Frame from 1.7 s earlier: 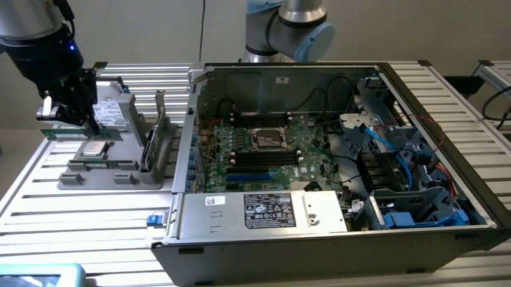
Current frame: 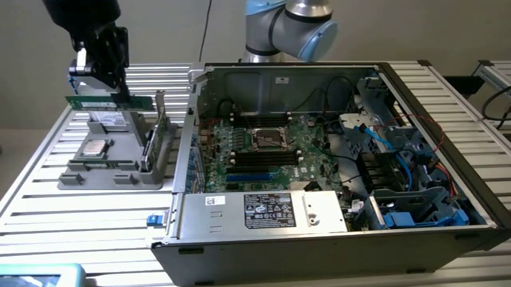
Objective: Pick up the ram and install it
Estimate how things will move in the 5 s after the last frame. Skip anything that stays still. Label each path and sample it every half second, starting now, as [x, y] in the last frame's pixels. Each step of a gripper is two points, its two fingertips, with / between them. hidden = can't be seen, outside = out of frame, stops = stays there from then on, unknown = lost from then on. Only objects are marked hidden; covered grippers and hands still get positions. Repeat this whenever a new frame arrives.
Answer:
green RAM stick: [110, 103] [125, 100] [138, 99] [153, 98] [169, 98] [185, 97] [199, 97] [211, 97] [223, 97] [235, 97] [247, 97]
gripper: [125, 101]/[124, 102] [138, 98]/[138, 99] [153, 97]/[153, 98] [168, 97]/[168, 98] [182, 97]/[182, 97] [197, 96]/[197, 97] [212, 96]/[211, 97] [226, 95]/[226, 96] [240, 95]/[240, 96] [253, 95]/[253, 96] [261, 95]/[262, 95]

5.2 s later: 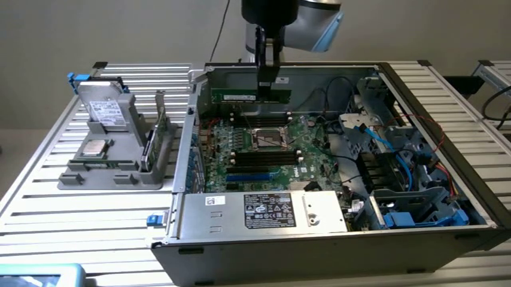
green RAM stick: [252, 96] [254, 94] [257, 92] [260, 91] [262, 91] [264, 92] [264, 93] [264, 94] stops
gripper: [264, 94]/[264, 95] [266, 92]/[266, 93] [267, 89]/[267, 90] [273, 89]/[273, 90] [275, 90]/[275, 91] [275, 90]/[275, 91] [275, 91]/[275, 92] stops

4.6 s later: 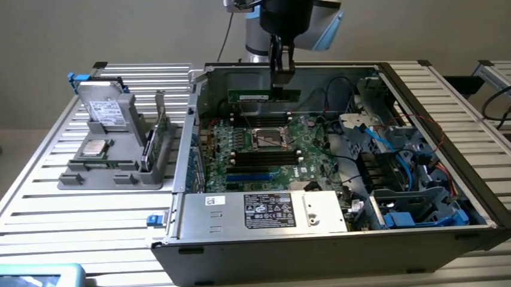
green RAM stick: [264, 96] [264, 98] [264, 100] [265, 102] [265, 104] [265, 105] [265, 107] [265, 110] [265, 112] [265, 115] [266, 117]
gripper: [275, 94]/[276, 95] [275, 95]/[275, 96] [275, 98]/[275, 98] [276, 100]/[276, 101] [276, 101]/[277, 101] [276, 103]/[277, 104] [276, 105]/[277, 105] [276, 108]/[276, 108] [276, 111]/[276, 111] [276, 113]/[276, 113] [276, 115]/[277, 116]

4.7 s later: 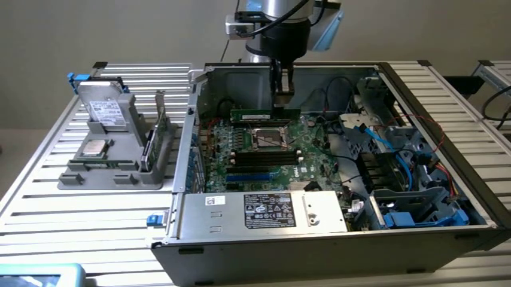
green RAM stick: [266, 116] [266, 118] [266, 121] [267, 123] [267, 126] [267, 128] [267, 131] [267, 133] [267, 136] stops
gripper: [276, 113]/[277, 114] [276, 116]/[277, 117] [276, 119]/[276, 120] [276, 122]/[277, 123] [278, 125]/[278, 125] [278, 127]/[278, 127] [278, 129]/[278, 130] [278, 131]/[278, 132] [278, 134]/[278, 135] stops

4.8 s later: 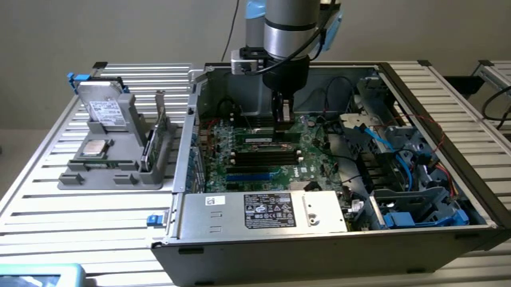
green RAM stick: [267, 139] [268, 140] [268, 141] [268, 143] [268, 144] [268, 146] [268, 148] stops
gripper: [278, 137]/[278, 138] [278, 138]/[278, 139] [279, 139]/[279, 140] [278, 141]/[279, 142] [278, 143]/[278, 144] [278, 145]/[278, 146] [278, 146]/[278, 147] stops

